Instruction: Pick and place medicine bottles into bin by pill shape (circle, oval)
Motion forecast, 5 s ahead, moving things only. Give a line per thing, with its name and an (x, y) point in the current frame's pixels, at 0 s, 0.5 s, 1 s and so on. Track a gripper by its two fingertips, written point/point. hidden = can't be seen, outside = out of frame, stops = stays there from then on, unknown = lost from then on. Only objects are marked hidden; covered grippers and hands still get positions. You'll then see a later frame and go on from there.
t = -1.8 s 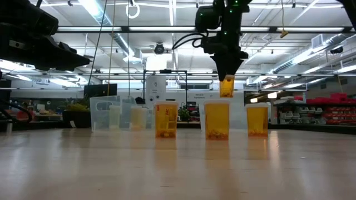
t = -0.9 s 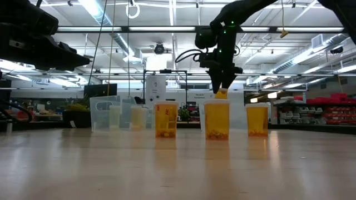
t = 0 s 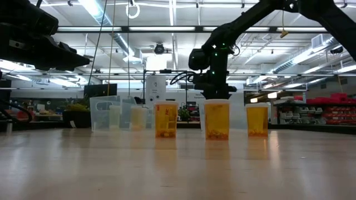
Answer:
robot's right gripper: (211, 113)/(219, 112) (209, 113)/(218, 112) (209, 108)/(218, 108) (207, 99)/(216, 99) (213, 90)/(221, 91) (196, 67)/(203, 68) (202, 81)/(207, 81) (186, 78)/(194, 81) (172, 57)/(181, 64) (158, 80)/(168, 83) (154, 87)/(163, 88)

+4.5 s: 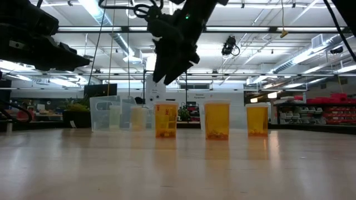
amber pill bottle with white cap: (166, 119) (166, 119) (166, 119) (166, 119) (168, 119) (174, 119) (180, 105) (187, 87) (199, 77) (214, 71) (229, 88)
robot's right gripper: (158, 80)/(168, 83) (154, 87)/(163, 88) (155, 100)/(166, 99) (162, 113)/(172, 111) (161, 112)/(170, 112) (165, 113)/(173, 113) (173, 96)/(180, 97) (180, 78)/(187, 80) (192, 78)/(198, 79) (209, 67)/(215, 68) (223, 85)/(231, 84)

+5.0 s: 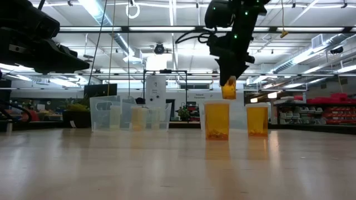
amber pill bottle with white cap: (229, 88) (230, 92) (235, 95) (241, 105) (240, 108) (239, 111) (241, 118) stops
robot's right gripper: (223, 85)/(231, 84) (225, 89)/(233, 88) (227, 91)/(236, 90) (234, 104)/(243, 104) (233, 105)/(242, 105) (232, 108)/(242, 108) (236, 114)/(246, 114) (236, 114)/(246, 114) (236, 114)/(246, 114) (235, 114)/(246, 114) (233, 112)/(245, 112)

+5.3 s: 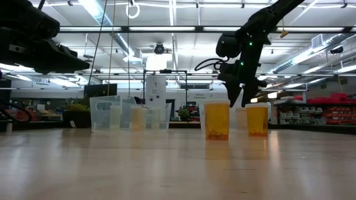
robot's right gripper: (231, 107)/(243, 107) (229, 100)/(242, 100) (227, 94)/(238, 94) (218, 83)/(228, 85) (213, 76)/(224, 80) (215, 74)/(226, 78) (207, 92)/(217, 96) (195, 81)/(205, 88) (198, 81)/(206, 85) (204, 91)/(212, 93) (205, 93)/(212, 97)

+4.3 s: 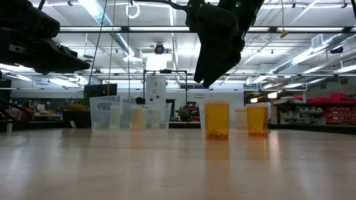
amber pill bottle with white cap: (217, 120) (217, 120) (217, 120) (217, 120) (216, 120) (214, 115) (211, 104) (210, 94) (213, 89) (218, 80) (221, 68)
robot's right gripper: (198, 81)/(207, 86) (205, 95)/(213, 98) (211, 103)/(215, 103) (212, 108)/(216, 107) (212, 108)/(216, 108) (210, 108)/(214, 108) (205, 93)/(211, 94) (205, 83)/(211, 84) (208, 83)/(215, 83) (212, 70)/(219, 71) (217, 60)/(224, 62)

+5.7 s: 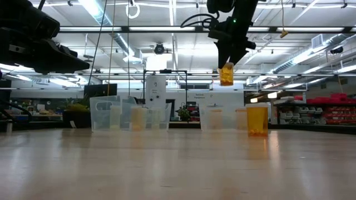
amber pill bottle with white cap: (226, 74) (229, 89) (226, 103) (227, 113) (227, 115) (227, 115) (228, 118) stops
robot's right gripper: (221, 67)/(230, 68) (224, 83)/(233, 83) (220, 96)/(229, 97) (220, 106)/(229, 107) (220, 107)/(229, 108) (221, 108)/(230, 109) (221, 108)/(231, 109) (221, 108)/(231, 109) (214, 95)/(224, 96) (208, 88)/(216, 91) (206, 85)/(214, 89)

